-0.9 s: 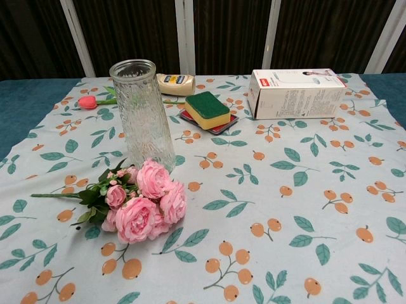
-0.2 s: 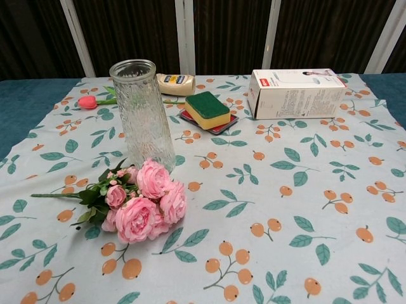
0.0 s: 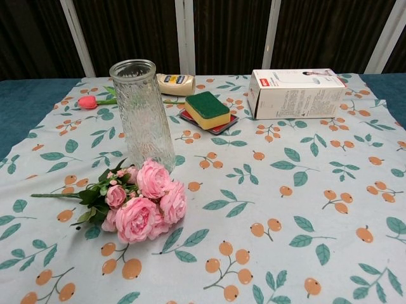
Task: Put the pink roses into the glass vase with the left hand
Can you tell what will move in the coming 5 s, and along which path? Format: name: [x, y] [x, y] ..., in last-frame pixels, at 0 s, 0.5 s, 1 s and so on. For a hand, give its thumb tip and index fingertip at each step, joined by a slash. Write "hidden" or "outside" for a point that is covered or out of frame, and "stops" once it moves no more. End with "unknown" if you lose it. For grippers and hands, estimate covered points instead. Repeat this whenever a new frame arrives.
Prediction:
pink rose bouquet: [129, 201] [129, 201] [129, 201] [129, 201] [131, 206] [125, 216] [126, 215] [133, 198] [141, 84] [151, 12] [160, 7]
left robot hand: outside outside [18, 226]/[77, 144] [79, 243]/[132, 168] [105, 250]/[148, 174] [105, 241]/[140, 185] [114, 230]/[138, 189] [127, 217]/[146, 170] [147, 88]/[164, 64] [159, 11]/[174, 1] outside

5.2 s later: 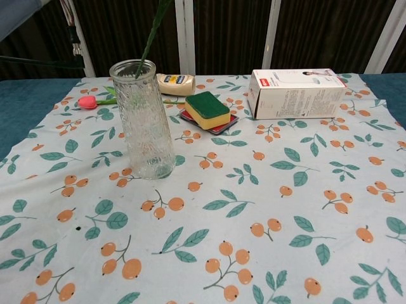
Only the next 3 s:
pink rose bouquet: [161, 9] [154, 19] [143, 17] [147, 9] [146, 8] [132, 22] [115, 36]
left robot hand: outside outside outside outside outside [126, 13]/[130, 0] [73, 33]/[77, 2]

